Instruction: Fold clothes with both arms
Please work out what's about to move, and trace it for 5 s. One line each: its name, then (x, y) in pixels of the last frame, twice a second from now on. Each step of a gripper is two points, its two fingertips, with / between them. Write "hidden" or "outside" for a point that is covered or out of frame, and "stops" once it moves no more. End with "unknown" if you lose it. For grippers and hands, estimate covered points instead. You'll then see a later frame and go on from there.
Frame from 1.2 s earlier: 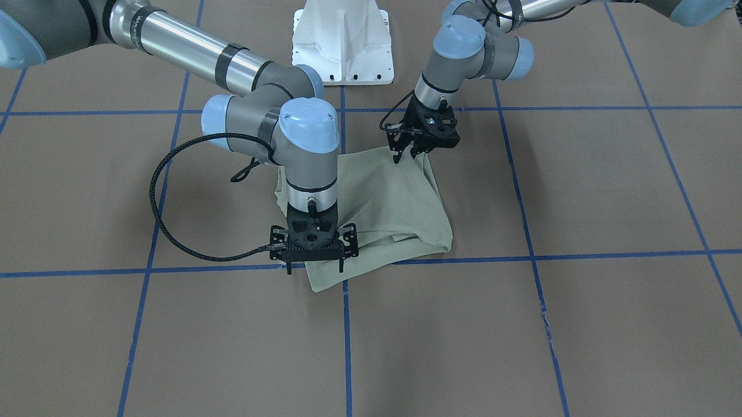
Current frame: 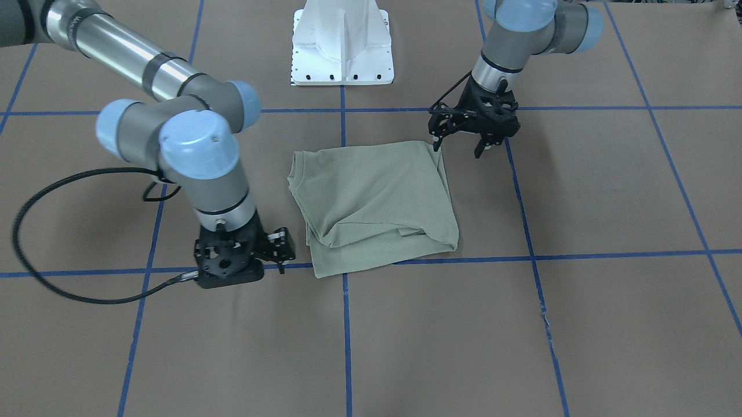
robot's left gripper: (473, 157)/(438, 151) (625, 169)/(575, 158) outside/(725, 134) outside outside outside stops
robot's right gripper: (278, 271)/(229, 279) (85, 285)/(25, 304) outside outside outside outside outside outside outside stops

